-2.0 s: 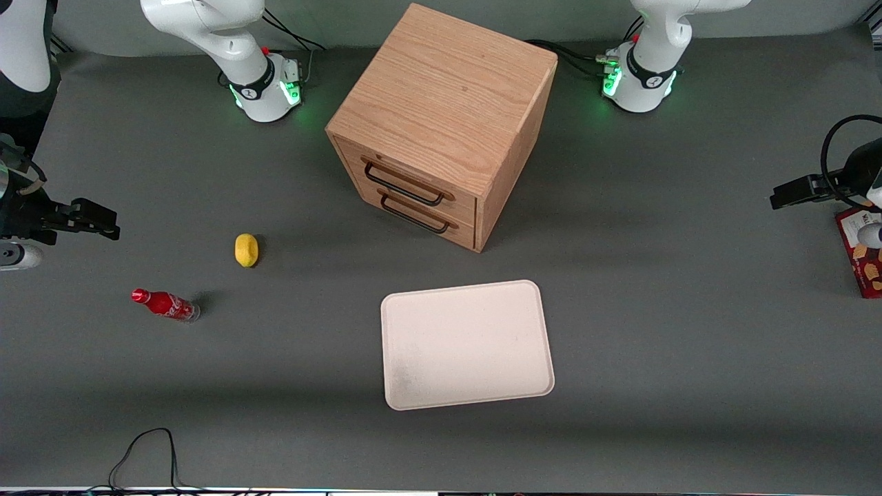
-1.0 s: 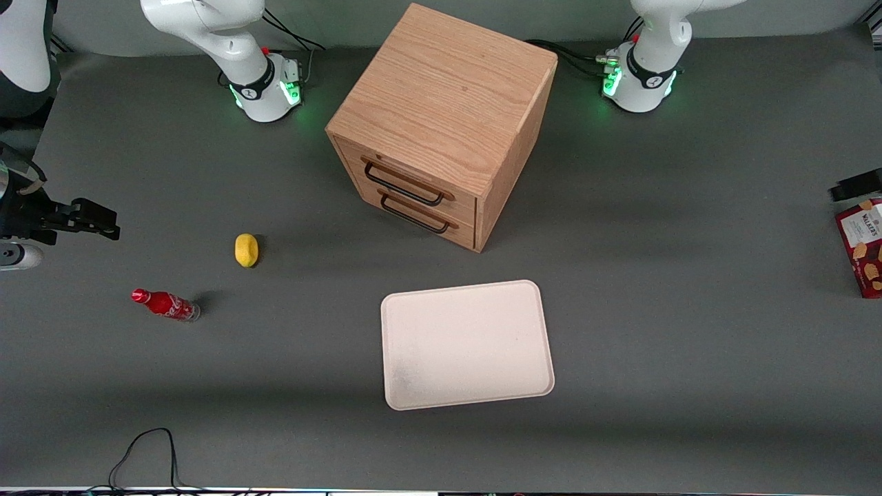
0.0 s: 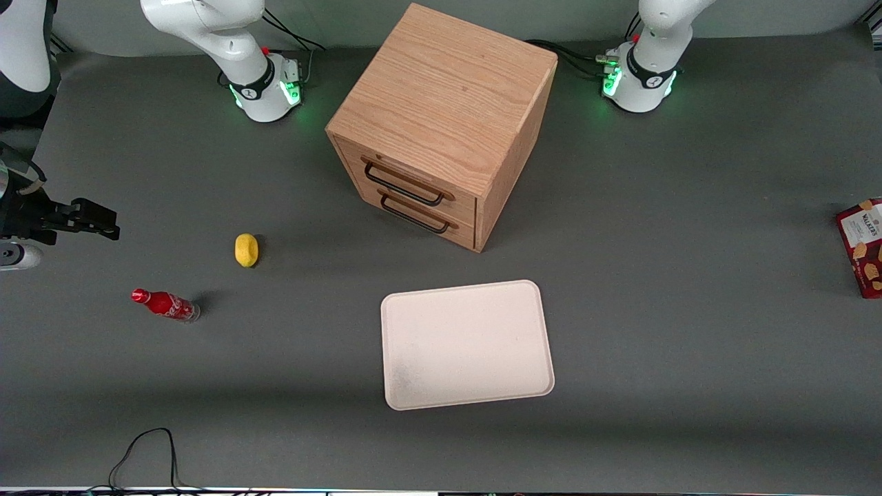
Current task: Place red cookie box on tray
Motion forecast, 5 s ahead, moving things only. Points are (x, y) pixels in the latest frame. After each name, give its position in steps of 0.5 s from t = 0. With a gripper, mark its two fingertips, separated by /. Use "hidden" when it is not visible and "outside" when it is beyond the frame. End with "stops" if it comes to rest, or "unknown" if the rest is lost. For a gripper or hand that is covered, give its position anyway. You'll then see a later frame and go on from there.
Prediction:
red cookie box: (871, 248) (871, 248) (871, 248) (871, 248) (871, 248) (873, 248) (879, 251) hidden hidden (818, 241) (662, 275)
gripper: outside outside (881, 228)/outside (869, 240)/outside (873, 243)/outside outside outside outside outside (837, 232)/(839, 231) (644, 275)/(646, 275)

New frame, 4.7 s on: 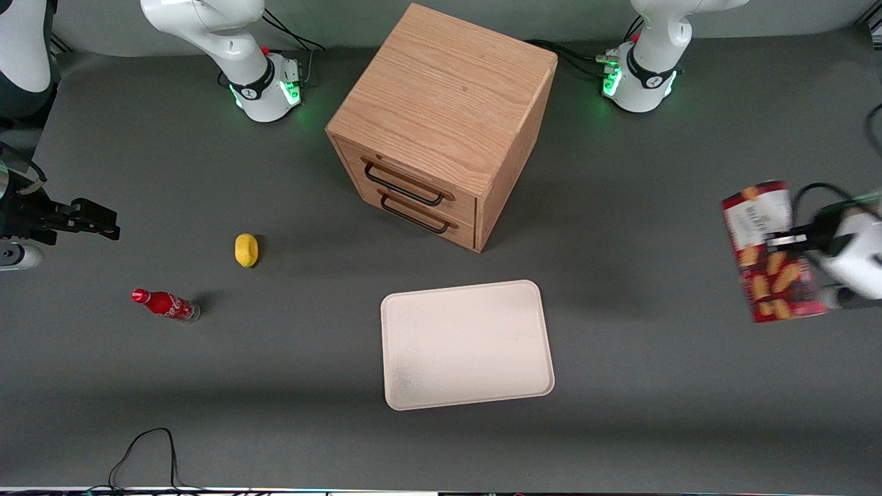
red cookie box: (773, 254) (603, 287) (567, 305) (549, 321) (533, 336) stops
gripper: (768, 246)/(771, 246) (589, 283)/(591, 283) (528, 315)/(530, 315) (530, 330)/(532, 330) (529, 332)/(531, 332) (519, 333)/(543, 331) (516, 335)/(556, 332) (598, 307)/(646, 304) (719, 240)/(775, 236) (766, 206)/(825, 197) (765, 203)/(824, 196)

